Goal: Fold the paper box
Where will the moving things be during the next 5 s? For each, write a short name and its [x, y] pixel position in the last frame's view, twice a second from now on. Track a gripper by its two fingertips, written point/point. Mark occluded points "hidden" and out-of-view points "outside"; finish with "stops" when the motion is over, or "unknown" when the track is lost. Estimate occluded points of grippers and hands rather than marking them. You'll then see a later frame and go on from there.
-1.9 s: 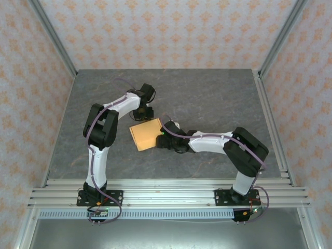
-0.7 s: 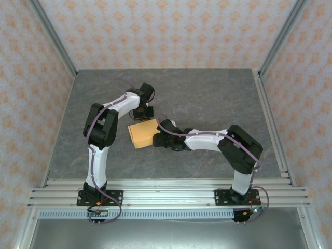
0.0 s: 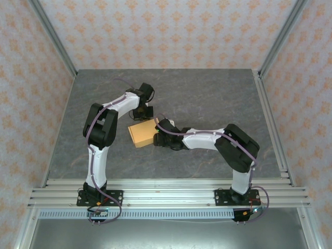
brown cardboard box: [145, 133] [145, 132] [153, 129] [157, 129] [157, 129] [157, 128] [156, 125] stops
robot's left gripper: [147, 120]/[147, 120] [147, 120]/[147, 120] [159, 116]/[159, 116] [165, 112]/[165, 112] [160, 108]/[160, 108] [159, 111]/[159, 111] [159, 111]/[159, 111] [160, 111]/[160, 111] [160, 110]/[160, 110] [160, 110]/[160, 110] [158, 104]/[162, 104]
robot's right gripper: [157, 140]/[167, 140] [156, 138]/[163, 139] [162, 137]/[169, 138] [168, 136]/[176, 138] [170, 139]/[177, 140] [163, 141]/[163, 141] [161, 137]/[161, 137] [158, 135]/[158, 135] [158, 135]/[159, 135] [162, 137]/[163, 138] [167, 142]/[169, 142]

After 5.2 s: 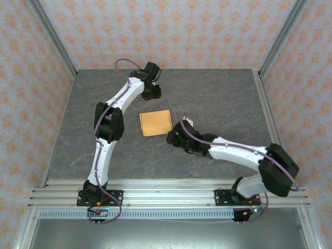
brown cardboard box: [156, 123] [156, 123] [156, 123] [156, 123] [157, 125] [160, 127] [165, 131] stops
robot's left gripper: [153, 98]/[157, 98] [149, 95]/[150, 95] [148, 107]/[149, 107] [150, 107]/[150, 107] [154, 114]/[154, 114] [150, 122]/[150, 122] [151, 127]/[151, 127] [151, 130]/[151, 130] [151, 130]/[151, 130] [150, 129]/[150, 129] [144, 125]/[144, 125]
robot's right gripper: [170, 136]/[177, 138] [170, 135]/[177, 139] [158, 125]/[166, 133] [154, 124]/[163, 132] [156, 124]/[165, 132] [162, 127]/[170, 132] [161, 124]/[174, 128] stops

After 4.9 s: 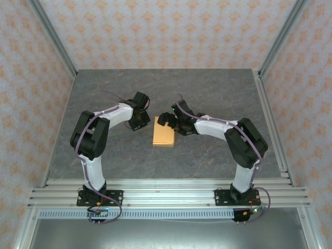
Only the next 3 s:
robot's left gripper: [144, 126]/[144, 126] [134, 116]/[134, 116] [92, 120]/[108, 113] [87, 124]/[104, 118] [95, 121]/[112, 118] [98, 117]/[116, 114] [98, 116]/[117, 114]
robot's right gripper: [161, 122]/[175, 128] [169, 119]/[184, 126] [210, 109]/[227, 116] [222, 112]/[241, 116] [224, 109]/[242, 114] [222, 116]/[241, 120] [225, 114]/[242, 118]

